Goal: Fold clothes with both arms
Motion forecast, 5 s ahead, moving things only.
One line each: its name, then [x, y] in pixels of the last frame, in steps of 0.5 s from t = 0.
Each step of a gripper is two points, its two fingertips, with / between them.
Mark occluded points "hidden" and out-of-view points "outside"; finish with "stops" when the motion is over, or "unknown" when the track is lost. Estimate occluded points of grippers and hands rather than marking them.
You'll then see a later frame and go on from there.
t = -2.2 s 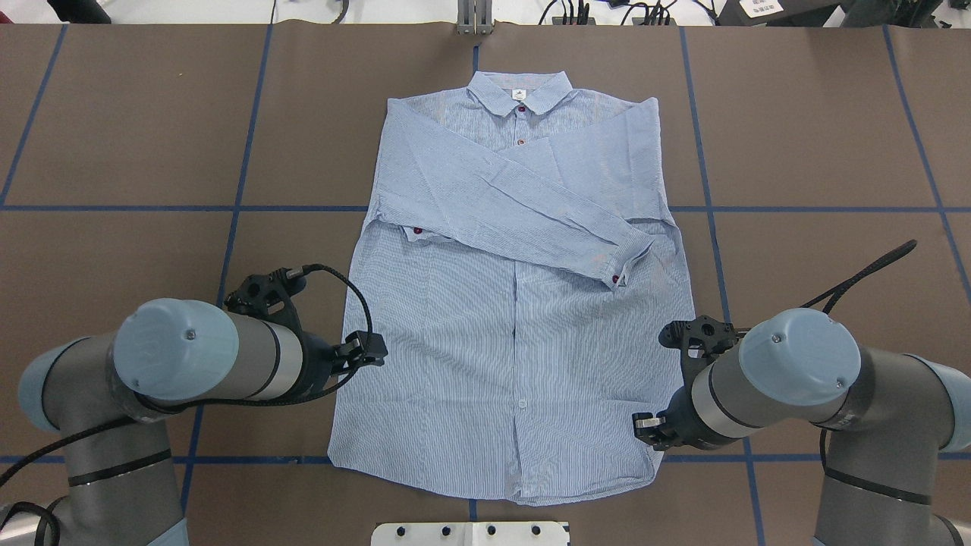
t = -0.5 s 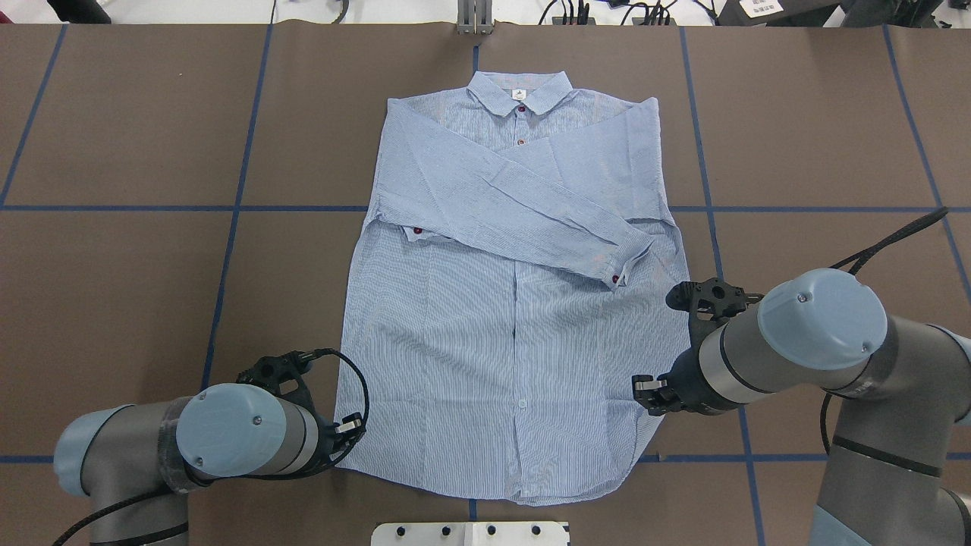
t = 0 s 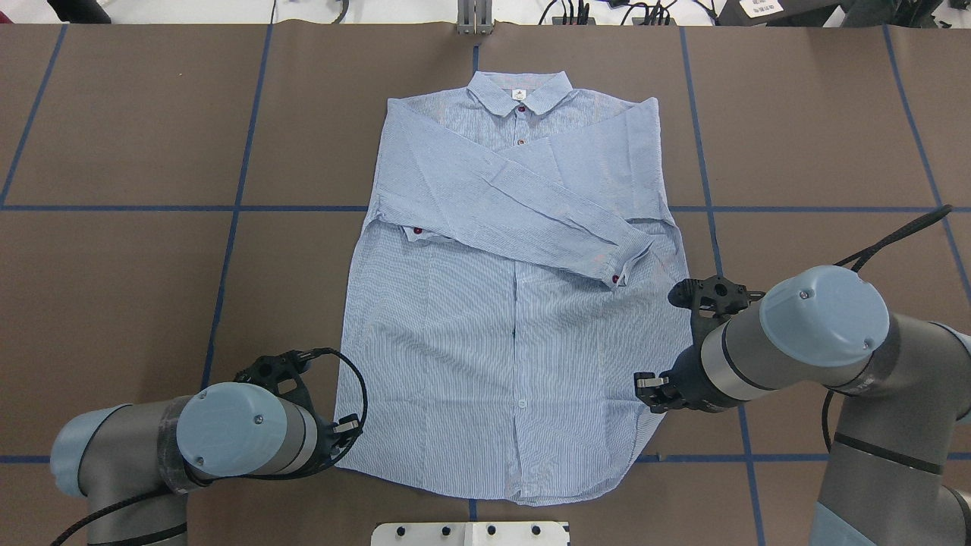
light blue striped shirt: [514, 293] [514, 293] [506, 308] [497, 328] [491, 352] [494, 349] [492, 341] [492, 337] [492, 333] [492, 329] [492, 321]
robot's left gripper: [328, 450]/[338, 445] [336, 446]/[336, 446] [330, 451]/[330, 451] [321, 505]/[321, 505] [298, 543]/[299, 543] [294, 498]/[294, 498] [291, 472]/[291, 472] [288, 479]/[288, 478] [287, 484]/[287, 484] stops
robot's right gripper: [653, 405]/[654, 405] [653, 406]/[654, 406] [648, 425]/[649, 425] [651, 460]/[652, 460] [683, 461]/[684, 461] [701, 424]/[702, 424] [702, 415]/[703, 415] [704, 414]/[705, 414] [706, 411]/[706, 411] [708, 405]/[708, 406] [710, 403]/[711, 403]

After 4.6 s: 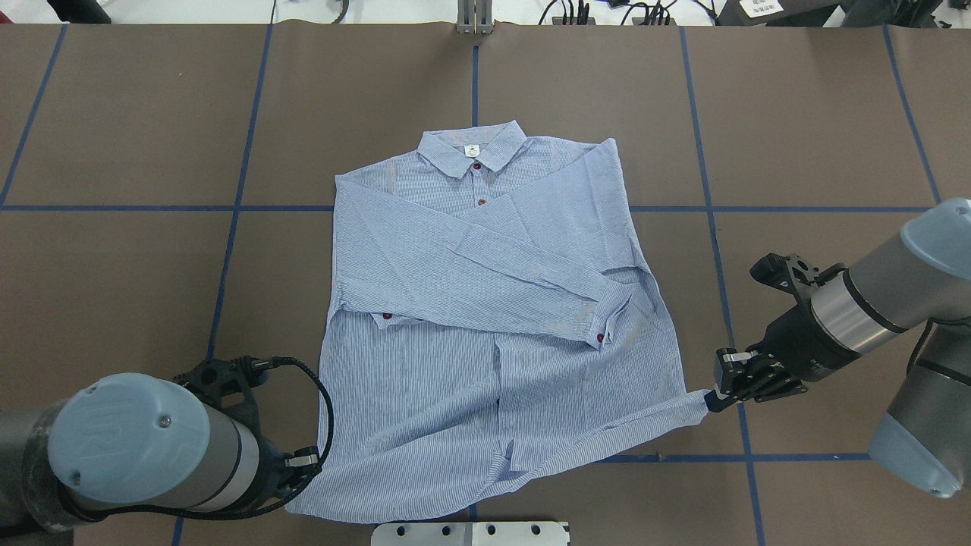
light blue striped shirt: [492, 328] [492, 318] [492, 307] [494, 292] [492, 275] [487, 262] [487, 244] [487, 230] [481, 225] stops
robot's left gripper: [287, 487]/[287, 487] [286, 485]/[286, 485] [299, 453]/[299, 453] [302, 406]/[302, 406] [286, 325]/[287, 325] [273, 239]/[274, 239] [290, 177]/[290, 177] [294, 150]/[295, 150] [288, 150]/[288, 150] [291, 150]/[291, 150] [294, 148]/[296, 147]
robot's right gripper: [708, 405]/[709, 405] [711, 400]/[712, 400] [706, 386]/[707, 386] [685, 343]/[686, 343] [665, 250]/[666, 250] [642, 178]/[642, 178] [630, 128]/[631, 128] [613, 100]/[614, 101] [620, 113]/[621, 113] [623, 125]/[624, 126] [617, 122]/[619, 123]

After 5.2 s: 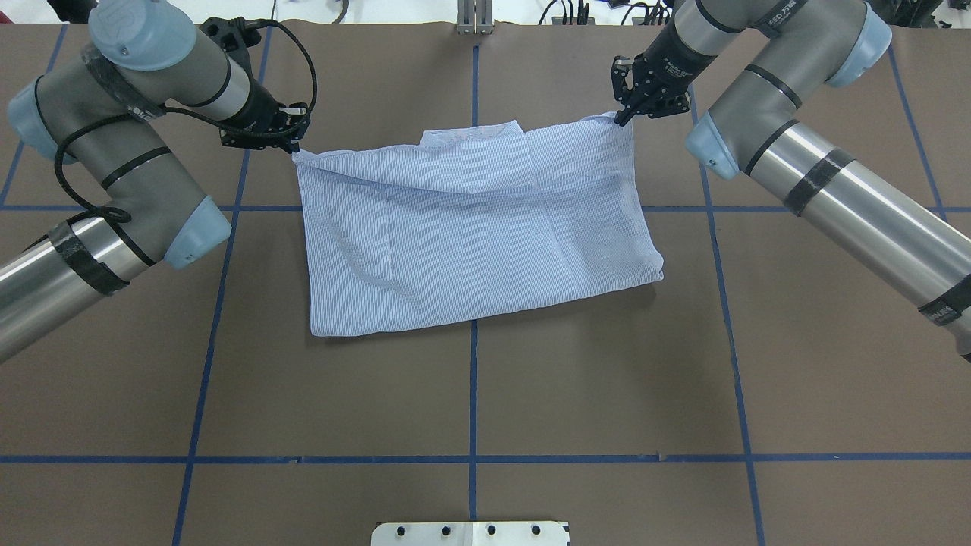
light blue striped shirt: [479, 228] [479, 228] [479, 228] [479, 228] [479, 228] [479, 228] [479, 228] [483, 229] [511, 244] [585, 325] [627, 375]
robot's left gripper: [286, 147]/[304, 143] [258, 144]/[315, 130] [258, 140]/[318, 124] [258, 140]/[318, 124] [255, 138]/[315, 122] [255, 136]/[315, 120] [255, 135]/[315, 119] [253, 136]/[313, 120] [252, 135]/[312, 119] [252, 135]/[312, 118] [259, 140]/[319, 123]
robot's right gripper: [616, 122]/[625, 126] [630, 145]/[671, 160] [635, 214]/[684, 228] [636, 249]/[685, 260] [622, 269]/[663, 279] [632, 267]/[658, 275] [638, 263]/[665, 271] [653, 261]/[656, 262] [691, 292]/[692, 292] [775, 429]/[776, 429] outside

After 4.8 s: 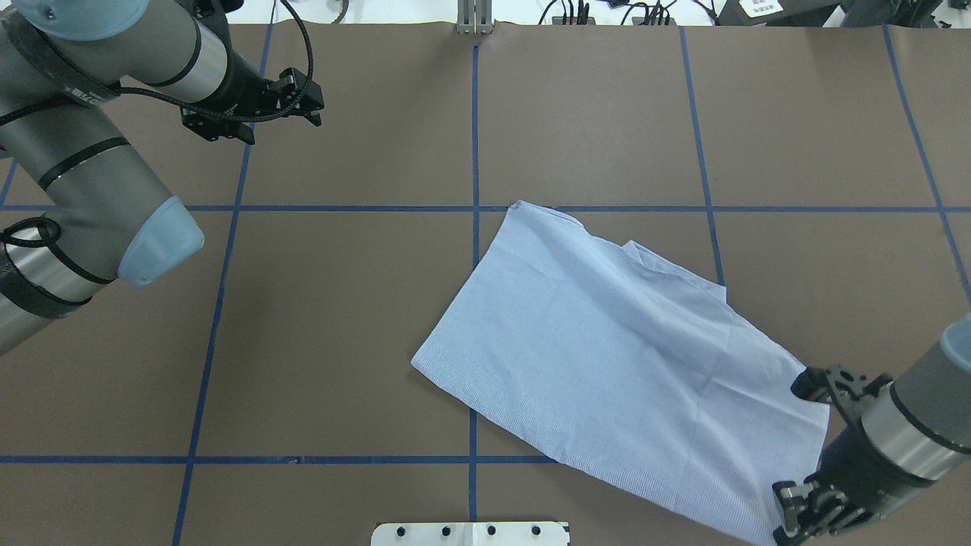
light blue striped shirt: [627, 372] [628, 380] [629, 388] [630, 396] [630, 396] [630, 396] [630, 396] [623, 392] [582, 369] [555, 335] [533, 299]
robot's left gripper: [255, 138]/[316, 121] [275, 158]/[335, 144] [341, 258]/[399, 241] [392, 366]/[445, 343] [395, 375]/[443, 354] [413, 369]/[448, 354] [420, 368]/[448, 355] [435, 362]/[438, 361] [404, 294]/[405, 293] [380, 192]/[380, 192] [409, 122]/[410, 122]
robot's right gripper: [780, 526]/[781, 526] outside [714, 335]/[767, 353] [691, 249]/[745, 269] [679, 242]/[733, 262] [679, 244]/[732, 264] [679, 245]/[733, 265] [680, 245]/[733, 265] [682, 245]/[735, 262] stops

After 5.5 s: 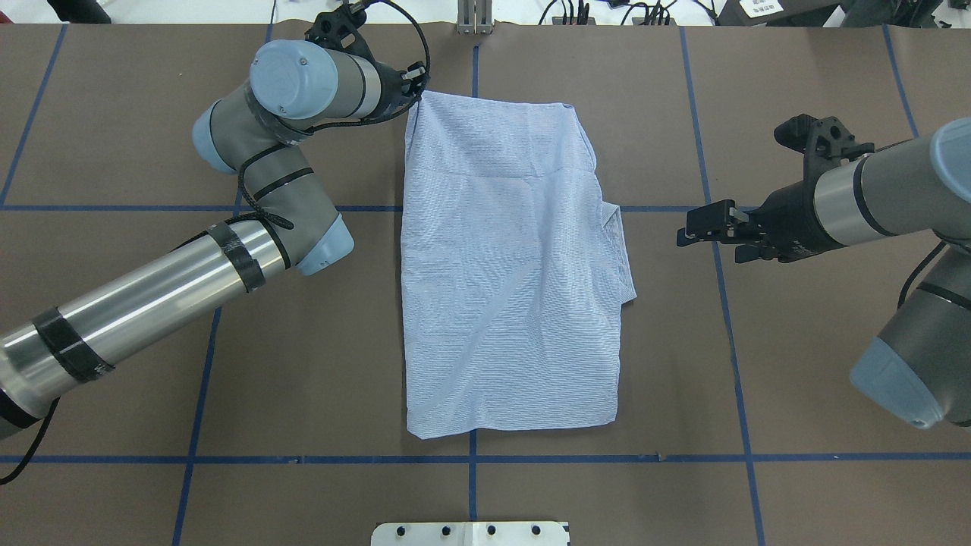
robot's left gripper: [418, 87]/[418, 86] [416, 80]/[426, 74] [389, 96]/[430, 69] [323, 152]/[371, 123] [294, 181]/[343, 152] [294, 186]/[343, 158] [297, 188]/[346, 160] [297, 187]/[346, 159] [299, 186]/[347, 158] [311, 208]/[359, 180] [367, 318]/[415, 287]
robot's right gripper: [678, 239]/[731, 254] [671, 235]/[725, 250] [656, 247]/[710, 255] [619, 277]/[676, 280] [571, 329]/[629, 324] [560, 349]/[613, 342] [563, 356]/[605, 350] [582, 364]/[585, 364] [586, 365]/[587, 365] [571, 365]/[603, 365] [560, 360]/[619, 364]

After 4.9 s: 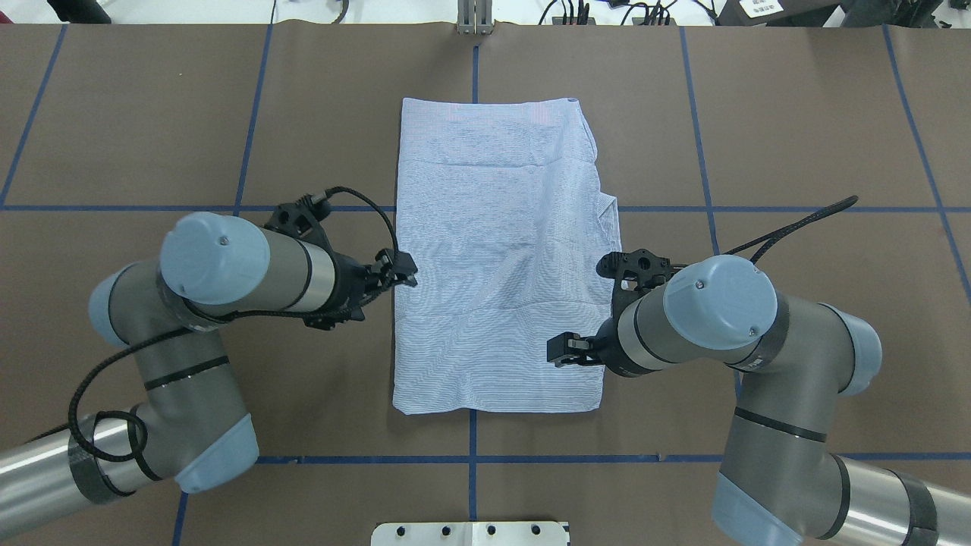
robot's left gripper: [360, 301]/[408, 271] [384, 375]/[433, 347] [389, 401]/[435, 377] [397, 404]/[433, 385] [417, 396]/[419, 394] [419, 392]/[420, 392] [419, 390]/[420, 390] stops
robot's right gripper: [559, 362]/[617, 366] [563, 353]/[621, 359] [562, 349]/[620, 356] [563, 348]/[622, 355] [560, 356]/[618, 370] [548, 372]/[601, 401] [548, 378]/[598, 409] [550, 381]/[601, 412] [553, 382]/[594, 407] [564, 384]/[582, 395] [568, 384]/[568, 384]

